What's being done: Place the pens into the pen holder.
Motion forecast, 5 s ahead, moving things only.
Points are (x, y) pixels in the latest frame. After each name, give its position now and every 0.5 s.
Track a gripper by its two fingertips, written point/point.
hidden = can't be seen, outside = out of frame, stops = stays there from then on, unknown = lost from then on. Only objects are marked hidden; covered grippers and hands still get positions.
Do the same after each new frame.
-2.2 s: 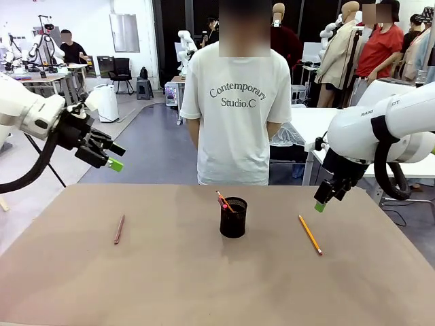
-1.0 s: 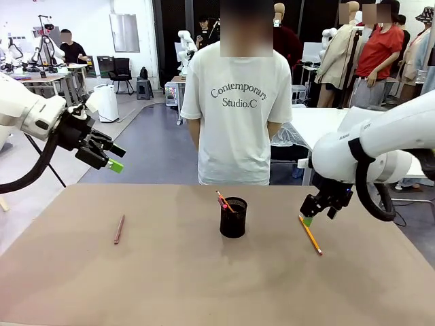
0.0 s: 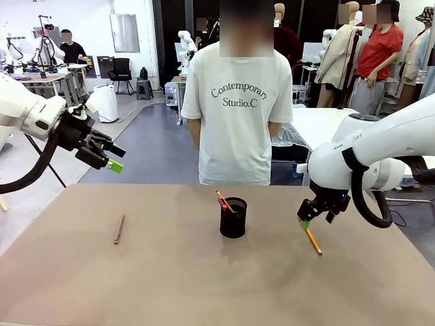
yellow pencil: (311, 235) (311, 235) (311, 235) (311, 235) (311, 235) (311, 235) (313, 235) (311, 225) (290, 193) (291, 187) (295, 189)
robot's right gripper: (328, 222)/(304, 227) (327, 225)/(303, 230) (323, 229)/(299, 232) (321, 228)/(296, 230) (319, 226)/(296, 229) (313, 227)/(302, 228) (309, 227)/(307, 228) (305, 220)/(304, 220) (281, 179)/(280, 179) (289, 179)/(288, 179) (289, 179)/(289, 180)

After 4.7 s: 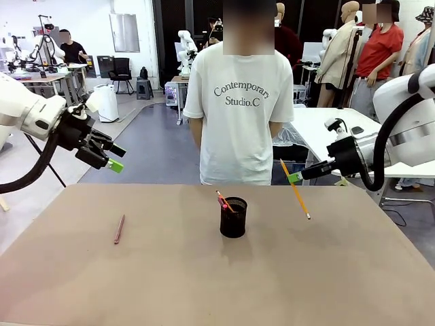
yellow pencil: (295, 189) (294, 189) (279, 170) (261, 164) (260, 165) (248, 165) (240, 169) (235, 187) (231, 204) stops
robot's right gripper: (289, 180)/(289, 180) (288, 179)/(288, 179) (273, 160)/(273, 160) (258, 156)/(259, 157) (257, 157)/(257, 158) (247, 156)/(247, 157) (239, 161)/(239, 162) (236, 165)/(237, 168) (238, 162)/(241, 170) stops

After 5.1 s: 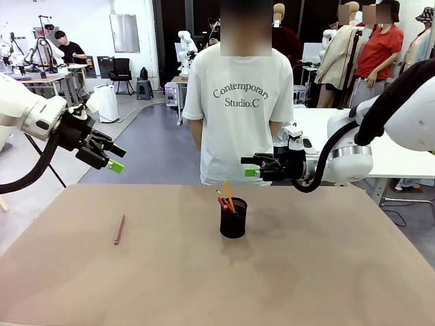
robot's left gripper: (121, 169)/(125, 154) (121, 169)/(125, 154) (121, 169)/(125, 154) (121, 169)/(125, 154) (121, 169)/(125, 154) (121, 169)/(125, 154) (121, 169)/(125, 154) (121, 169)/(125, 154) (90, 188)/(87, 170) (89, 209)/(74, 196) (86, 206)/(71, 193)
robot's right gripper: (241, 161)/(245, 171) (258, 157)/(262, 166) (285, 162)/(290, 171) (299, 166)/(309, 176) (306, 166)/(317, 176) stops

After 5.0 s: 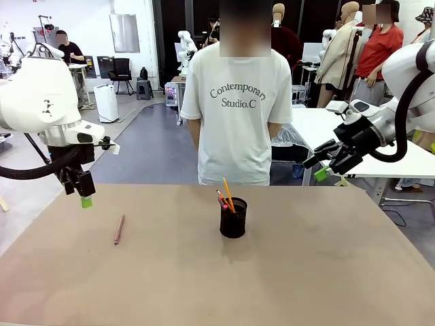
robot's left gripper: (86, 206)/(71, 193) (94, 213)/(72, 203) (121, 214)/(91, 208) (144, 209)/(115, 208) (138, 215)/(110, 216) (141, 215)/(113, 215) (144, 214)/(118, 216) (140, 216)/(114, 218) (139, 220)/(115, 222) (132, 221)/(121, 222) (124, 224)/(119, 224)

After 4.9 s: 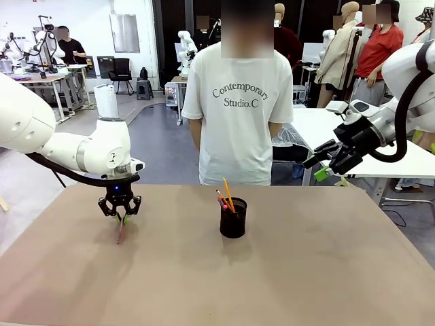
dusty pink pen: (121, 229) (121, 218) (123, 204) (130, 179) (137, 155) (146, 147) (165, 135) (204, 128) (227, 135) (235, 144) (242, 165)
robot's left gripper: (124, 224)/(120, 224) (124, 223)/(120, 224) (131, 195)/(127, 196) (139, 153)/(137, 155) (140, 141)/(139, 143) (142, 142)/(140, 143) (168, 117)/(166, 118) (209, 109)/(207, 108) (241, 131)/(239, 129) (239, 128)/(237, 126) (248, 153)/(246, 151)

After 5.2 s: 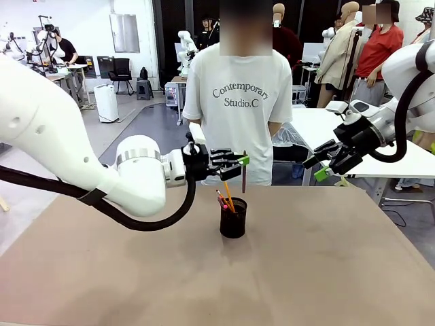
dusty pink pen: (244, 171) (241, 183) (238, 197) (236, 211) (235, 220) stops
robot's left gripper: (250, 161)/(249, 158) (250, 176)/(249, 173) (244, 181)/(242, 179) (243, 181)/(236, 171) (228, 179)/(219, 165) (214, 177)/(205, 162) (192, 184)/(187, 168) (166, 192)/(164, 176) (151, 190)/(151, 177) (148, 182)/(149, 169) (149, 183)/(150, 169)

